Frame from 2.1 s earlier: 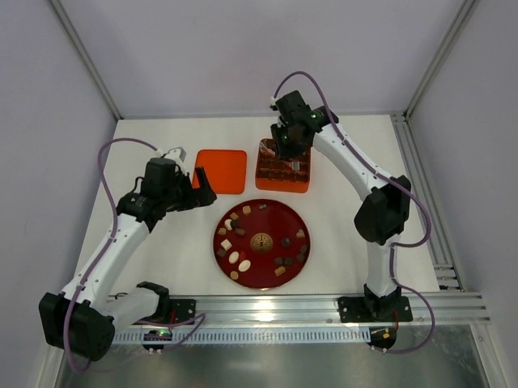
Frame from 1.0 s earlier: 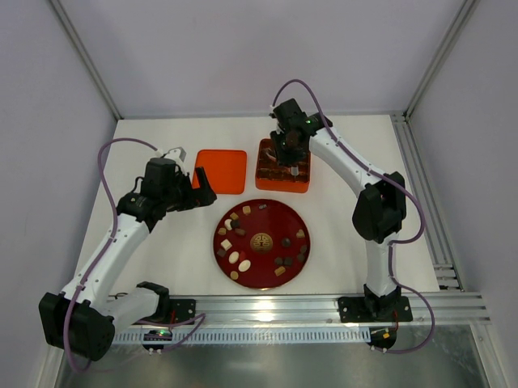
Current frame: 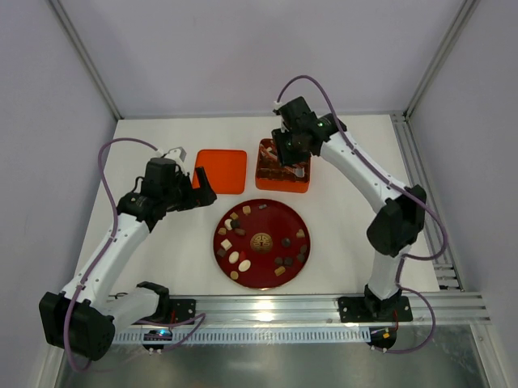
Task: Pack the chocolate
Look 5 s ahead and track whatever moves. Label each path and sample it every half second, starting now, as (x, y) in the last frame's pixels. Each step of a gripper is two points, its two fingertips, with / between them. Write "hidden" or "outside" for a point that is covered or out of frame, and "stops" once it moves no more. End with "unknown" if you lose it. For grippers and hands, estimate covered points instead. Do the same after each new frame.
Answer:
metal tongs: (282, 161) (281, 230) (277, 257) (273, 264) (271, 268) (269, 270) (268, 269) (270, 268) (272, 264) (275, 258) (279, 252)
white oval chocolate: (244, 265) (244, 265) (244, 265) (244, 265) (244, 265) (245, 265) (245, 264) (248, 261) (250, 257) (253, 251) (256, 244)
robot's right gripper: (279, 165)/(290, 163) (276, 236)/(286, 229) (272, 263)/(281, 255) (270, 269)/(279, 260) (268, 273)/(278, 263) (267, 274)/(277, 264) (266, 273)/(276, 263) (268, 270)/(276, 262) (270, 270)/(279, 261) (271, 269)/(278, 262) (276, 261)/(282, 255)

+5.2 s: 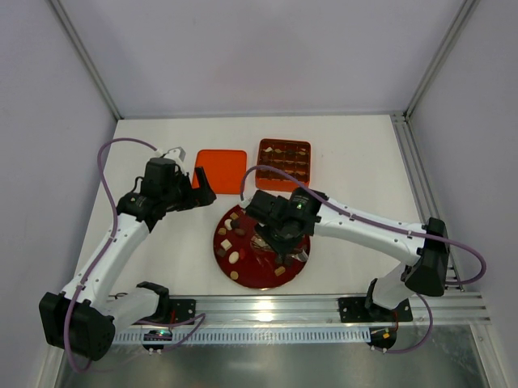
metal tongs: (280, 249) (290, 196) (294, 158) (291, 158) (292, 159) (292, 160) (309, 153) (344, 151) (349, 169) (350, 175) (350, 175)
white oval chocolate: (257, 241) (269, 185) (281, 149) (277, 149) (279, 152) (278, 155) (277, 160) stops
robot's right gripper: (280, 253)/(286, 247) (288, 192)/(295, 189) (291, 162)/(298, 161) (287, 162)/(294, 160) (288, 164)/(296, 163) (289, 165)/(298, 163) (294, 161)/(303, 160) (349, 147)/(360, 150) (342, 174)/(356, 179) (338, 181)/(359, 187) (342, 171)/(367, 180)

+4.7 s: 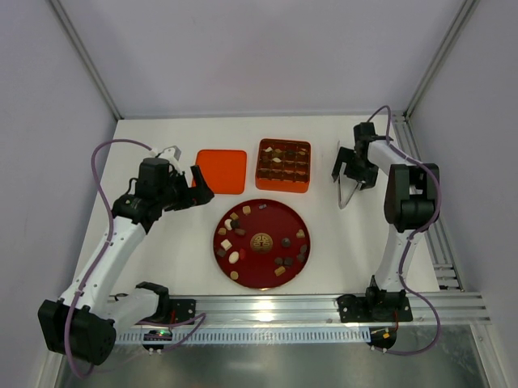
robot's left gripper: (186, 200)/(213, 194) (180, 189)/(208, 182) (177, 162)/(198, 157) (189, 167)/(198, 166) (192, 169)/(193, 168) (197, 169)/(197, 169) (193, 173)/(193, 173) (189, 172)/(189, 172) (188, 170)/(188, 170) stops
robot's right gripper: (337, 181)/(361, 189) (330, 148)/(357, 155) (278, 144)/(301, 146) (250, 151)/(271, 151) (241, 155)/(260, 154) (232, 157)/(251, 155) (232, 159)/(250, 157) (231, 160)/(249, 158) (230, 165)/(248, 164) (226, 165)/(244, 165) (223, 171)/(237, 174)

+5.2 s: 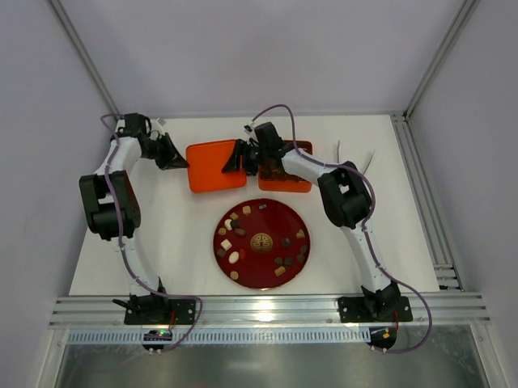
orange square lid: (216, 166) (212, 151) (243, 134) (264, 126) (266, 131) (268, 134) (266, 130) (264, 128) (267, 134) (260, 105) (280, 140)
robot's left gripper: (188, 165)/(188, 165) (182, 159)/(190, 154) (201, 133)/(224, 136) (247, 153)/(267, 175) (256, 142)/(271, 163) (261, 136)/(271, 148) (266, 139)/(267, 140) (264, 135)/(265, 136) (267, 141)/(268, 143) (262, 103)/(263, 103) (276, 136)/(276, 135)
robot's right gripper: (223, 172)/(233, 175) (225, 153)/(226, 153) (252, 134)/(253, 135) (275, 129)/(276, 130) (280, 131)/(282, 133) (280, 140)/(281, 141) (279, 136)/(280, 137) (274, 129)/(289, 140) (289, 96)/(310, 106) (312, 94)/(336, 104) (302, 130)/(324, 138)

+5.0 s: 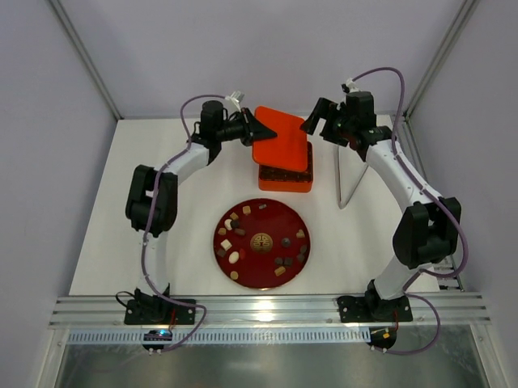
orange square lid: (280, 139) (278, 145) (278, 151) (276, 155) (274, 157) (273, 156) (272, 156) (267, 157) stops
robot's left gripper: (275, 135)/(276, 134) (271, 140)/(271, 139) (272, 146)/(272, 145) (270, 151)/(270, 145) (265, 155)/(266, 148) (263, 157)/(265, 150) (261, 158)/(265, 151) (256, 158)/(259, 149) (252, 157)/(255, 148) (250, 157)/(253, 148) (245, 162)/(249, 153)
robot's right gripper: (303, 127)/(325, 135) (298, 139)/(319, 147) (296, 147)/(316, 154) (295, 150)/(314, 158) (295, 151)/(314, 159) (293, 156)/(312, 164) (292, 155)/(310, 162) (291, 155)/(309, 163) (291, 155)/(308, 163) (294, 157)/(306, 163) (296, 158)/(304, 161)

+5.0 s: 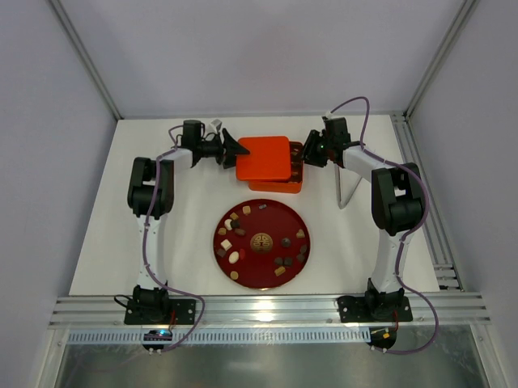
robot's left gripper: (246, 162)/(249, 153) (248, 160)/(252, 152) (251, 159)/(255, 151) (250, 165)/(256, 158) (250, 166)/(257, 159) (250, 166)/(258, 161) (249, 168)/(258, 163) (248, 172)/(260, 166) (244, 168)/(259, 163) stops
robot's right gripper: (296, 158)/(304, 162) (296, 157)/(304, 160) (296, 156)/(305, 161) (293, 155)/(304, 161) (292, 154)/(303, 160) (291, 154)/(302, 161) (289, 154)/(301, 161) (288, 154)/(300, 161) (286, 155)/(298, 162) (283, 157)/(296, 163) (281, 158)/(295, 165)

